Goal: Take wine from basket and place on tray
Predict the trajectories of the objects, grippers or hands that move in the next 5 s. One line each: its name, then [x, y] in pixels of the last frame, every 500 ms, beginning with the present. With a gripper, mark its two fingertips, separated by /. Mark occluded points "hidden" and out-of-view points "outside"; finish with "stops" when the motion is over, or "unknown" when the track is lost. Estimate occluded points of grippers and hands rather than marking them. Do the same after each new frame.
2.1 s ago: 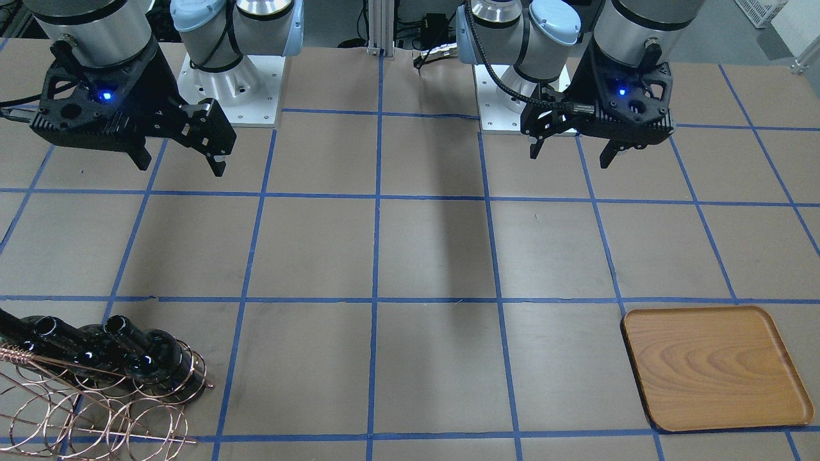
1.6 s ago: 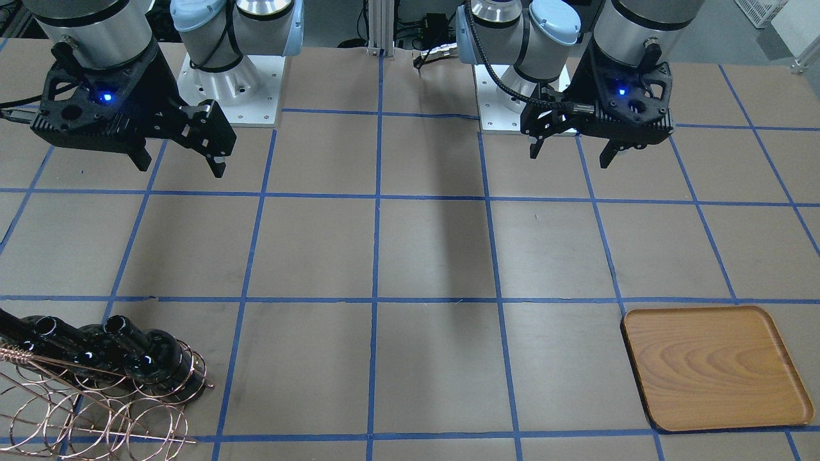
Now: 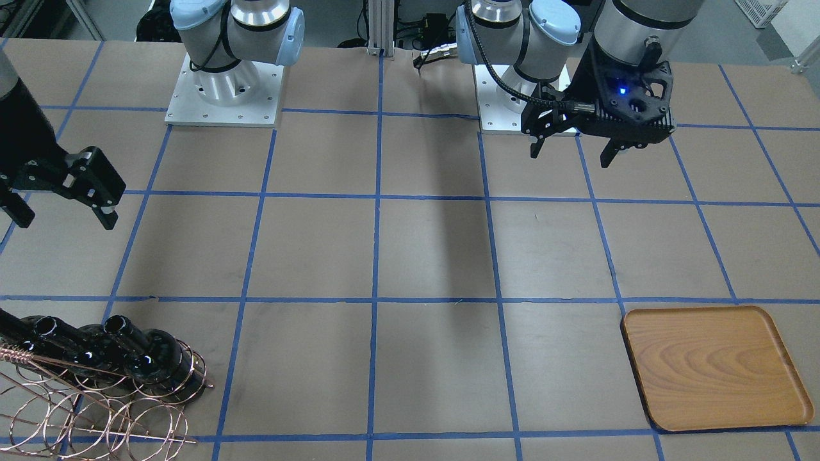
dark wine bottle: [92, 348] [92, 348] [92, 348] [92, 348] [92, 348] [92, 348] [92, 344] [84, 298] [76, 252] [132, 242] [206, 241]
robot's right gripper: [112, 223]/[35, 221] [85, 275]/[15, 277] [85, 313]/[29, 316] [88, 330]/[40, 332] [84, 332]/[51, 333] [77, 331]/[52, 332] [60, 322]/[33, 323] [47, 261]/[18, 262] [42, 196]/[12, 196] [87, 183]/[59, 183] [187, 195]/[161, 193]

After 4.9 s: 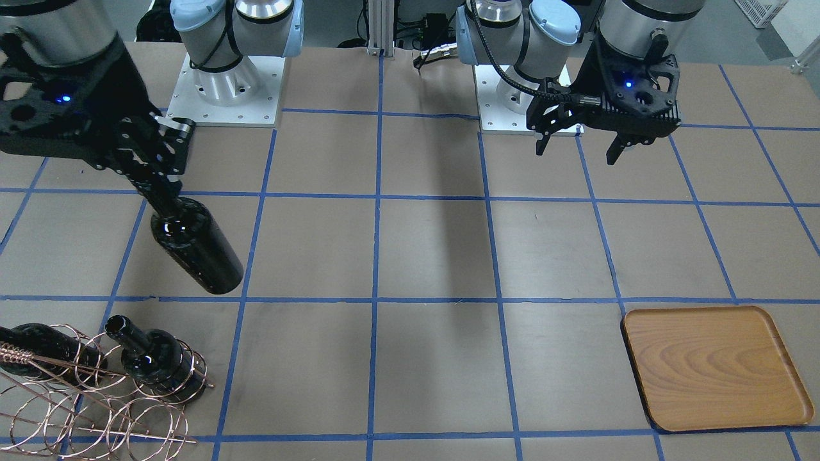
dark wine bottle: [192, 239] [289, 247] [355, 240] [382, 232] [397, 227] stops
robot's left gripper: [606, 160]/[541, 151] [609, 159]/[544, 151] [612, 159]/[547, 151] [634, 154]/[568, 147] [638, 153]/[572, 146] [638, 153]/[572, 146] [636, 152]/[570, 146] [598, 155]/[535, 154] [494, 158]/[435, 157] [436, 184]/[381, 181] [423, 190]/[372, 185]
robot's right gripper: [172, 192]/[146, 190] [286, 205]/[263, 203] [363, 202]/[342, 200] [392, 191]/[373, 188] [403, 192]/[385, 189] [406, 192]/[386, 188] [420, 178]/[366, 172] [340, 195]/[274, 195] [263, 187]/[194, 189] [260, 178]/[192, 179] [259, 170]/[191, 170]

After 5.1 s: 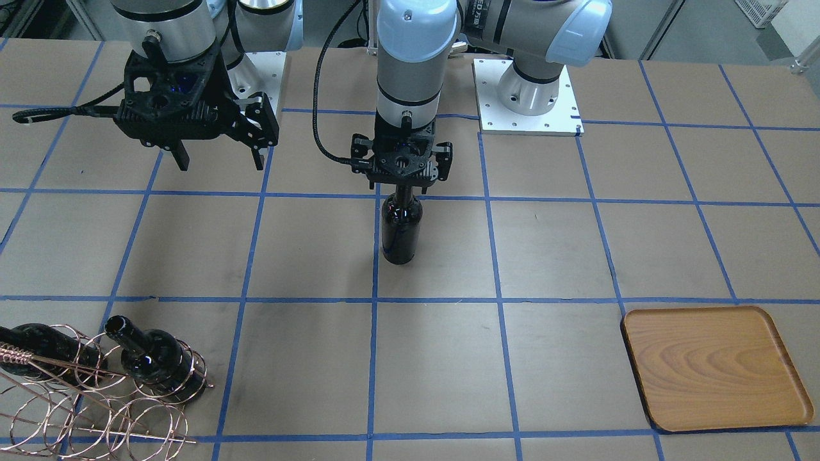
dark wine bottle: [401, 225] [408, 224] [415, 222] [465, 230] [565, 248] [649, 275] [723, 303] [732, 327] [738, 342] stops
robot's left gripper: [423, 189]/[373, 184] [418, 191]/[384, 188] [414, 187]/[395, 184] [465, 188]/[445, 186] [588, 210]/[565, 209] [713, 226]/[691, 224] [781, 274]/[758, 271] [797, 307]/[775, 305] [799, 318]/[779, 316] stops
robot's right gripper: [259, 169]/[191, 170] [262, 171]/[196, 171] [260, 168]/[194, 169] [259, 155]/[193, 156] [261, 154]/[195, 154] [261, 153]/[195, 153] [261, 149]/[195, 150] [266, 148]/[200, 150] [264, 147]/[198, 149] [263, 141]/[196, 145] [263, 138]/[197, 143]

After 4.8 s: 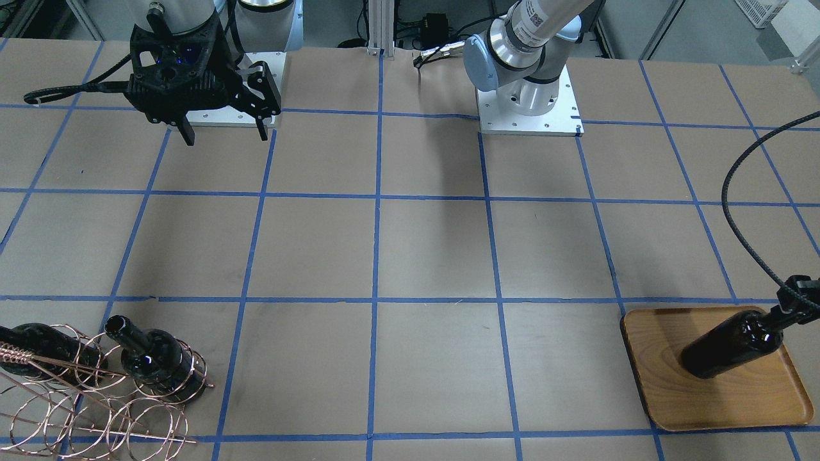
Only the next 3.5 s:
robot's left gripper: [797, 318]/[777, 316] [799, 317]/[776, 315] outside/[775, 288] [742, 248]/[690, 244] [625, 197]/[566, 195] [577, 167]/[511, 161] [577, 165]/[511, 159] [574, 154]/[509, 148]

